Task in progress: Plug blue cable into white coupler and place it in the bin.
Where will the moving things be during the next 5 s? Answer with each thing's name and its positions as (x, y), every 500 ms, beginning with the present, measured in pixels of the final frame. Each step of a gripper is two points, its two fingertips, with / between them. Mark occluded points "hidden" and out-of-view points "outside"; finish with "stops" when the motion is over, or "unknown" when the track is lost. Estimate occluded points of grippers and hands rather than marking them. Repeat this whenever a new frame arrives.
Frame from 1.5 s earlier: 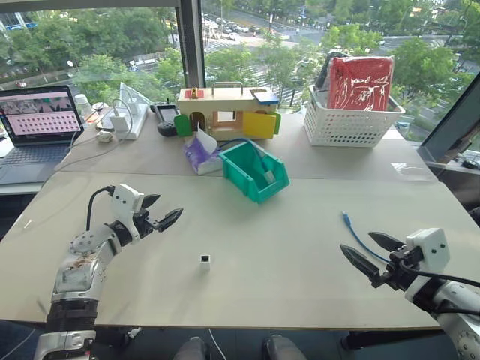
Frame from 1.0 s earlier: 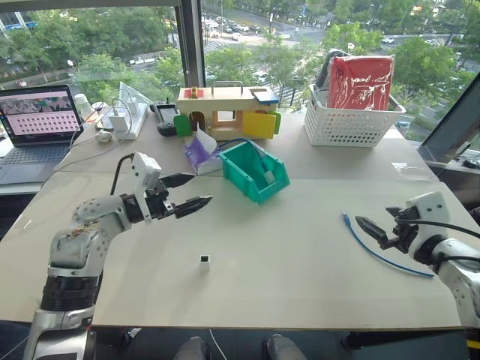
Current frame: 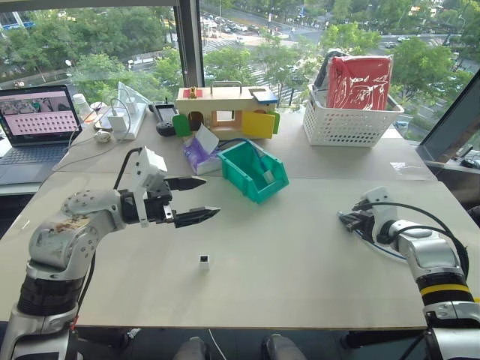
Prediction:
blue cable: (377, 247) (339, 239) (301, 232) (301, 233) (301, 233) (308, 229) (325, 225) (318, 229) (322, 229) (328, 222) (340, 206)
left gripper: (221, 209)/(207, 181) (234, 226)/(228, 195) (247, 243)/(248, 210) (263, 254)/(263, 226) (264, 250)/(264, 231) (277, 239)/(275, 231) (292, 241)/(289, 234) (295, 240)/(292, 233) (296, 241)/(293, 234) (290, 231)/(284, 219) (275, 207)/(263, 182)
right gripper: (338, 217)/(345, 214) (302, 230)/(307, 216) (265, 243)/(269, 218) (293, 257)/(306, 230) (310, 258)/(328, 234) (297, 239)/(312, 233) (301, 225)/(306, 229) (290, 223)/(295, 240) (293, 222)/(297, 240) (296, 223)/(298, 231) (304, 210)/(305, 217)

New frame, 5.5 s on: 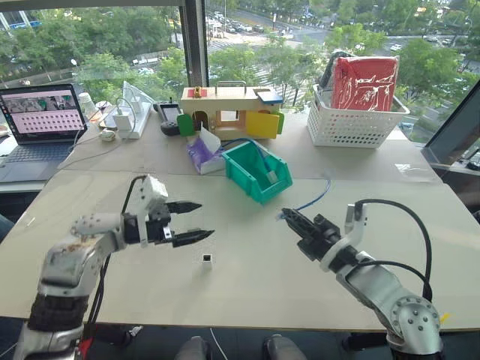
blue cable: (310, 203) (304, 209) (303, 209) (295, 215) (294, 211) (296, 207) (303, 204) (310, 202) (318, 200) (318, 197) (314, 196)
white coupler: (206, 262) (206, 262) (206, 262) (206, 262) (207, 258) (214, 246) (230, 232) (249, 232) stops
left gripper: (215, 231)/(203, 205) (215, 251)/(195, 229) (220, 252)/(194, 237) (220, 260)/(191, 250) (219, 258)/(201, 252) (224, 247)/(213, 241) (238, 239)/(232, 227) (257, 241)/(252, 225) (260, 246)/(256, 220) (258, 246)/(251, 219) (253, 251)/(240, 226)
right gripper: (282, 209)/(283, 215) (276, 215)/(277, 221) (274, 217)/(275, 223) (266, 223)/(268, 229) (265, 219)/(267, 225) (267, 214)/(269, 220) (272, 208)/(273, 214) (279, 205)/(279, 212) (286, 202)/(285, 209) (286, 200)/(285, 207) (282, 200)/(282, 206)

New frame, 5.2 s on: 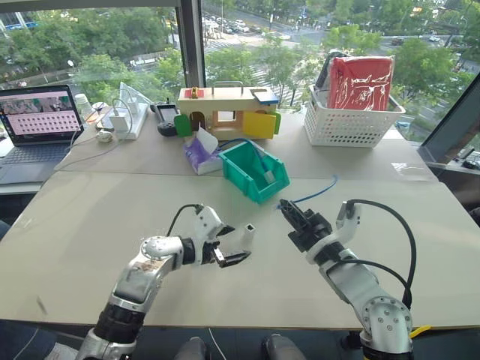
blue cable: (312, 196) (312, 198) (313, 200) (318, 198) (310, 199) (299, 202) (291, 203) (287, 202) (280, 203) (279, 206) (289, 190)
white coupler: (251, 232) (251, 232) (251, 232) (251, 231) (257, 235) (260, 239) (261, 241) (261, 242) (262, 246) (263, 250) (270, 232)
left gripper: (251, 253)/(235, 229) (258, 248)/(239, 227) (263, 243)/(245, 226) (261, 235)/(250, 226) (265, 240)/(259, 232) (268, 245)/(262, 236) (269, 247)/(263, 238) (270, 249)/(264, 240) (270, 253)/(264, 244) (272, 258)/(263, 247) (272, 262)/(256, 244)
right gripper: (281, 200)/(281, 206) (281, 201)/(281, 208) (282, 202)/(282, 209) (287, 201)/(286, 207) (280, 213)/(281, 219) (271, 222)/(273, 228) (266, 227)/(268, 233) (264, 229)/(267, 235) (261, 234)/(265, 238) (262, 238)/(267, 241) (271, 219)/(276, 222)

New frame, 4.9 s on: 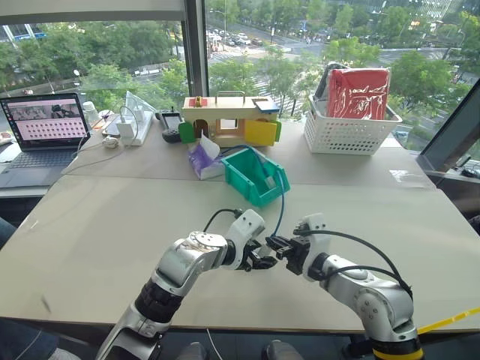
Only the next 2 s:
blue cable: (282, 209) (317, 116) (262, 121) (245, 160) (245, 160)
white coupler: (265, 251) (293, 155) (263, 167) hidden hidden
left gripper: (277, 261)/(262, 245) (248, 265)/(235, 241) (236, 225)/(217, 206) (238, 205)/(216, 187) (223, 191)/(200, 175)
right gripper: (265, 238)/(270, 241) (295, 142)/(299, 146) (261, 155)/(265, 154) (253, 137)/(276, 121) (310, 220)/(334, 206)

